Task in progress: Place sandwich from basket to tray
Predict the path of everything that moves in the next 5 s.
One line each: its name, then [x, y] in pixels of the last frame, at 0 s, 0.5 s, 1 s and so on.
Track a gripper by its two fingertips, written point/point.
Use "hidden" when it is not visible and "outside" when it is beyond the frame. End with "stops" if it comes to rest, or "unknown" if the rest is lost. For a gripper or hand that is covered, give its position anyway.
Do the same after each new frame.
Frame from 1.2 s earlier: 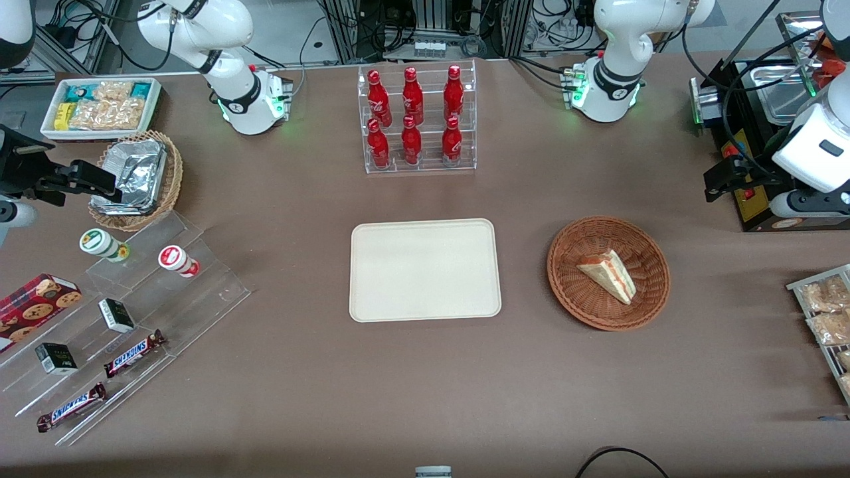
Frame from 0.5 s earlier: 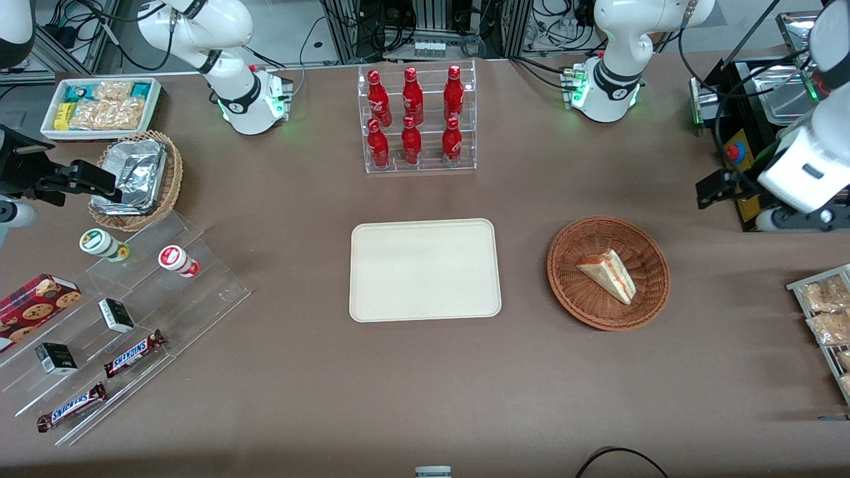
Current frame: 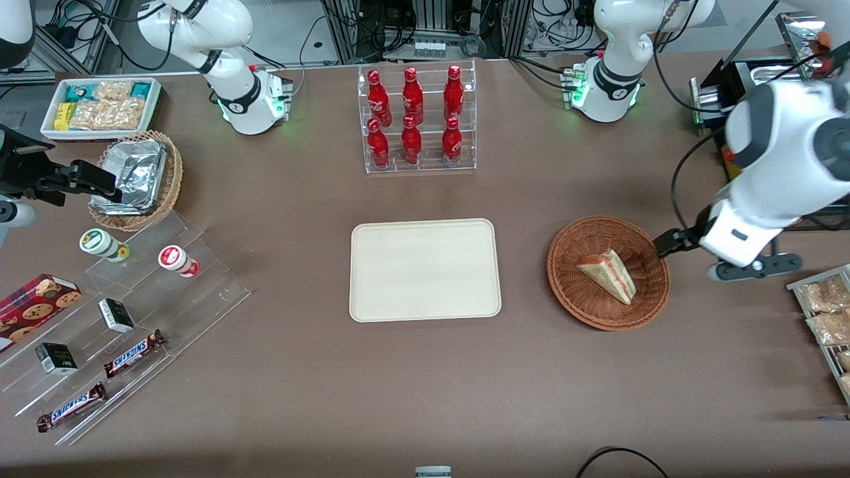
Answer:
triangular sandwich: [608, 275] [608, 275] [608, 275] [608, 275] [610, 277] [615, 279] [614, 275] [538, 274] [471, 275] [436, 276] [429, 271]
gripper: [661, 254]/[707, 246] [626, 269]/[658, 248] [607, 274]/[631, 249] [595, 278]/[619, 254] [595, 277]/[613, 259] [610, 273]/[617, 266] [610, 263]/[615, 259] [521, 256]/[527, 253] [459, 258]/[465, 256] [428, 261]/[435, 261] [423, 255]/[430, 255]

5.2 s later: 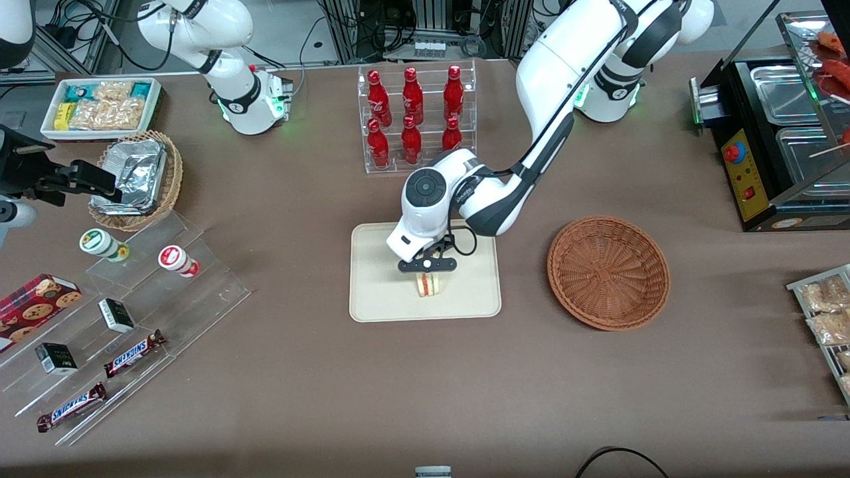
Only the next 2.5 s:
gripper: [421, 255]/[430, 254] [405, 257]/[440, 254] [471, 263]/[512, 248] [576, 240]/[623, 224] [644, 212]/[696, 203] [706, 193]/[761, 188]

